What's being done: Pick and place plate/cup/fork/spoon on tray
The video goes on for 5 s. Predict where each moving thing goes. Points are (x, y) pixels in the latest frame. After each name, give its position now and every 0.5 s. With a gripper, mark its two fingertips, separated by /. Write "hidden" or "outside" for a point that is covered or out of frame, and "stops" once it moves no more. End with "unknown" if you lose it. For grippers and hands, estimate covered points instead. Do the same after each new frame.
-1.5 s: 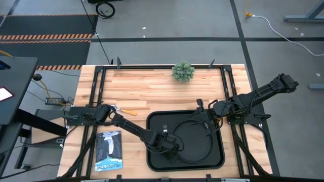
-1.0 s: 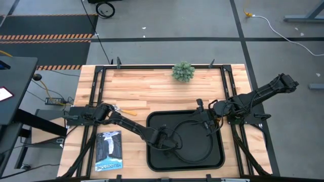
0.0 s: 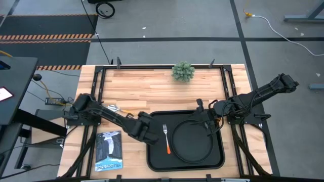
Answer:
robot's left gripper: (143, 124)/(143, 124) (128, 121)/(131, 121) (123, 117)/(127, 115) (122, 113)/(127, 110) (123, 114)/(128, 111) (124, 114)/(127, 114) (125, 114)/(127, 116) (125, 113)/(127, 115) (124, 110)/(130, 112) stops
robot's right gripper: (190, 125)/(188, 118) (190, 125)/(188, 118) (191, 128)/(188, 121) (193, 131)/(189, 125) (196, 137)/(192, 131) stops

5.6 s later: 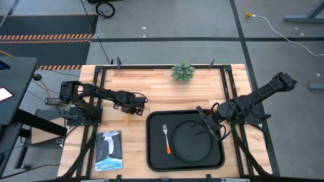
spoon with orange handle: (131, 110) (140, 107) (154, 120) (163, 131) (162, 138) (159, 140) stops
robot's left gripper: (130, 111)/(132, 111) (140, 107)/(141, 108) (154, 118)/(156, 119) (165, 132)/(166, 132) (164, 135)/(166, 135) (159, 139)/(161, 139) (157, 138)/(159, 138) (157, 139)/(159, 139) (157, 139)/(161, 139) (156, 139)/(161, 139) (158, 136)/(163, 138)

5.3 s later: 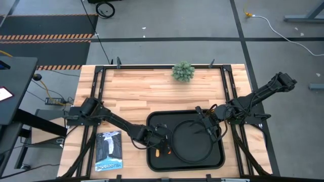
robot's left gripper: (166, 136)/(169, 140) (167, 139)/(170, 144) (165, 132)/(167, 137) (168, 130)/(167, 135) (168, 123)/(167, 128) (167, 124)/(165, 128) (165, 123)/(165, 126) (162, 121)/(163, 122) (162, 108)/(162, 108) (160, 104)/(160, 104) (158, 113)/(158, 113)
robot's right gripper: (193, 134)/(189, 128) (194, 131)/(191, 124) (199, 120)/(197, 113) (197, 94)/(198, 86) (192, 91)/(193, 85) (190, 98)/(191, 91) (187, 109)/(187, 103) (195, 108)/(194, 102) (206, 102)/(205, 95) (210, 100)/(209, 94) (213, 97)/(212, 92)

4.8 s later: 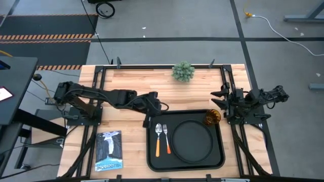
robot's left gripper: (163, 112)/(163, 112) (145, 107)/(145, 108) (131, 109)/(131, 109) (129, 112)/(129, 112) (129, 114)/(129, 114) (127, 112)/(127, 112) (124, 110)/(124, 112) stops
robot's right gripper: (212, 99)/(211, 94) (211, 95)/(210, 92) (208, 95)/(208, 92) (208, 92)/(208, 91) (208, 87)/(208, 87) (209, 84)/(209, 84) stops

